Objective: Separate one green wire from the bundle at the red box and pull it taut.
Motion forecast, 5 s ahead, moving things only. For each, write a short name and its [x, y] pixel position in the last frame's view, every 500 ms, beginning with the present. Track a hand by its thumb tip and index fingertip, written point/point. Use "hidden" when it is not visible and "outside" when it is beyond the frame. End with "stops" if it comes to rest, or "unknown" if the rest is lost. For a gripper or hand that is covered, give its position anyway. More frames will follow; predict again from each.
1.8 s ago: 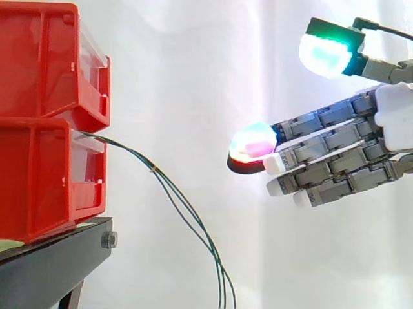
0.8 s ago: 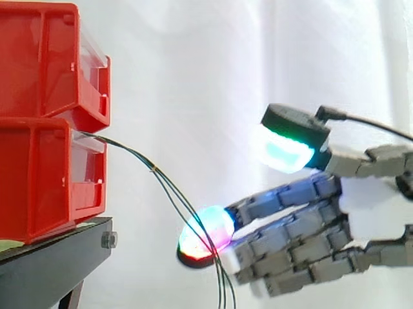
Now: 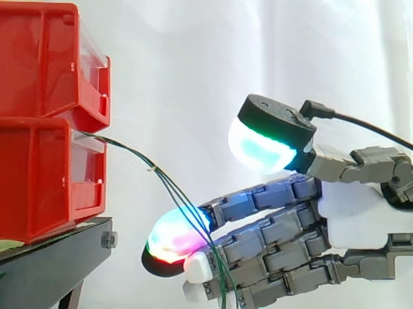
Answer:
green wire: [188, 202] [183, 204] [186, 204] [185, 203] [187, 203] [195, 200] [206, 195] [212, 190] [223, 173] [221, 177] [214, 187]
green wire: [185, 203] [180, 204] [182, 204] [182, 203] [183, 203] [190, 199] [200, 194] [206, 188] [216, 175] [213, 178] [208, 188]
green wire: [178, 206] [173, 206] [176, 207] [176, 206] [179, 205] [186, 201] [194, 195] [201, 189] [212, 169] [196, 181] [197, 184]
five-fingered robot hand: [237, 145]/[157, 233] [197, 169]/[117, 257] [187, 161]/[115, 249] [186, 143]/[131, 222] [182, 133]/[136, 202] [178, 132]/[133, 185] [179, 140]/[138, 173] [178, 140]/[141, 166] [176, 132]/[145, 145] [185, 150]/[152, 148] [189, 161]/[160, 162]

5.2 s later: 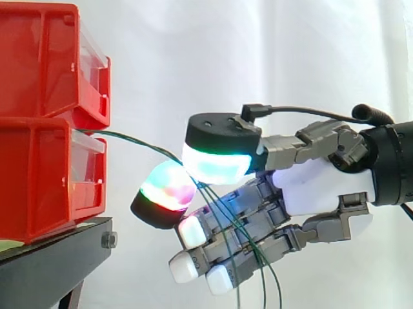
green wire: [212, 191] [226, 182] [226, 181] [229, 180] [231, 178] [234, 175] [210, 182] [246, 178] [258, 175] [261, 169] [260, 162]
green wire: [206, 192] [220, 180] [221, 180] [223, 176] [225, 173] [227, 171] [208, 180] [222, 174] [222, 170] [228, 164] [235, 157]
green wire: [197, 185] [213, 179] [214, 177] [218, 174] [222, 172] [206, 187] [190, 191] [201, 191] [203, 192] [208, 191] [213, 189]
five-fingered robot hand: [190, 165]/[163, 168] [195, 144]/[164, 154] [194, 146]/[171, 155] [201, 146]/[179, 149] [208, 146]/[187, 143] [217, 148]/[194, 141] [203, 138]/[194, 169] [194, 129]/[177, 167] [196, 121]/[174, 158] [203, 115]/[181, 148] [210, 111]/[191, 138]

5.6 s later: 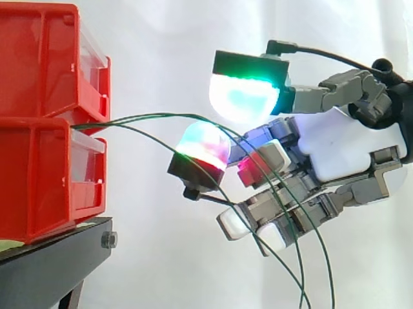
green wire: [260, 154] [260, 158] [258, 160] [253, 159] [253, 160] [253, 164] [261, 154] [269, 142] [279, 149] [294, 151] [308, 118]
green wire: [244, 149] [242, 153] [241, 155] [238, 156] [236, 158] [236, 161] [235, 159] [235, 152] [235, 152] [238, 150] [265, 127]
green wire: [219, 187] [216, 189] [214, 191] [212, 191] [210, 191] [208, 191] [209, 192] [213, 192] [214, 192] [219, 191] [247, 178]
five-fingered robot hand: [219, 105]/[203, 126] [221, 110]/[202, 128] [224, 113]/[201, 130] [226, 110]/[201, 132] [210, 103]/[199, 133] [205, 99]/[194, 135] [203, 94]/[187, 137] [202, 89]/[186, 132] [203, 87]/[185, 131] [213, 96]/[188, 130] [228, 82]/[206, 102]

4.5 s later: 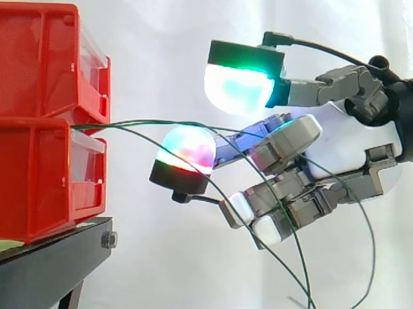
green wire: [294, 151] [308, 118] [319, 140] [311, 127] [303, 114] [300, 104] [309, 105] [315, 104] [310, 98] [311, 101] [315, 69]
green wire: [238, 150] [265, 127] [258, 145] [264, 135] [270, 125] [272, 115] [273, 111] [279, 111] [279, 110] [279, 112] [273, 91]
green wire: [219, 191] [247, 178] [230, 185] [217, 187] [204, 188] [190, 191] [185, 195] [185, 196] [182, 196] [180, 196] [191, 189]
five-fingered robot hand: [213, 96]/[188, 130] [228, 82]/[206, 102] [241, 115]/[221, 129] [254, 106]/[239, 119] [267, 97]/[257, 109] [277, 89]/[272, 100] [277, 86]/[273, 98] [276, 83]/[274, 96] [272, 77]/[276, 91] [274, 78]/[277, 92] [286, 50]/[288, 62]

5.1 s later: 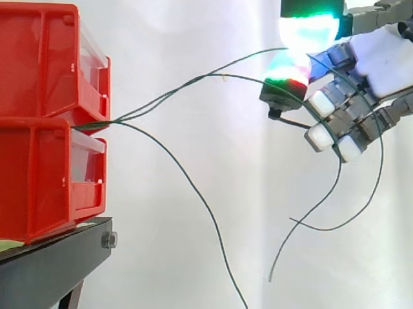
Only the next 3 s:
green wire: [316, 61] [314, 91] [298, 103] [295, 91] [296, 93] stops
green wire: [272, 86] [263, 113] [246, 104] [253, 89] [255, 92] stops
green wire: [194, 187] [180, 195] [185, 192] [176, 199] [168, 200] [162, 201] [163, 201]
five-fingered robot hand: [288, 42]/[290, 54] [286, 73]/[289, 84] [270, 75]/[269, 84] [269, 59]/[266, 69] [270, 62]/[266, 71] stops

